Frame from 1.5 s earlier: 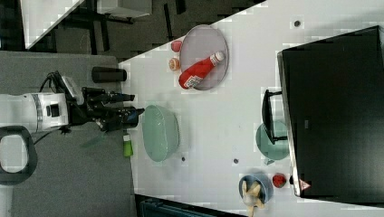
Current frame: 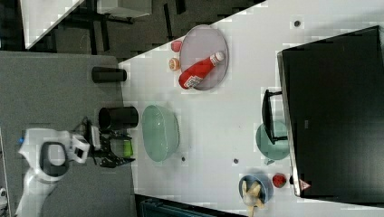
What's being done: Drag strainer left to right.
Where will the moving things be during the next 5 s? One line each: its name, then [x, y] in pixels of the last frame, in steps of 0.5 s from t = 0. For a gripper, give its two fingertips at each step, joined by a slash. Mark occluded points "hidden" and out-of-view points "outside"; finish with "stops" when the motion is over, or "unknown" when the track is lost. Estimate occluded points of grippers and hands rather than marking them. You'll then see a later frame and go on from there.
green oval strainer: [160, 133] [160, 133] [161, 133] [164, 133] [169, 130] [177, 128] [194, 126] [211, 123] [218, 124] [222, 125] [226, 126]
black robot gripper: [133, 138]/[136, 159] [137, 132]/[141, 152] [160, 130]/[164, 150] [173, 124]/[177, 148] [177, 120]/[180, 145] [183, 116]/[187, 143] [202, 114]/[206, 142] [221, 111]/[224, 141] [228, 112]/[231, 140] [231, 113]/[236, 139] [219, 112]/[226, 137]

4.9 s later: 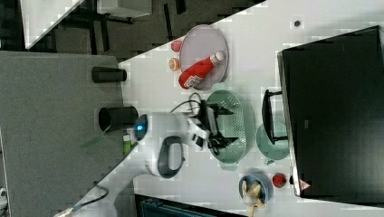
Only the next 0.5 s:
black robot gripper: [234, 113]/[239, 138] [173, 110]/[184, 134]

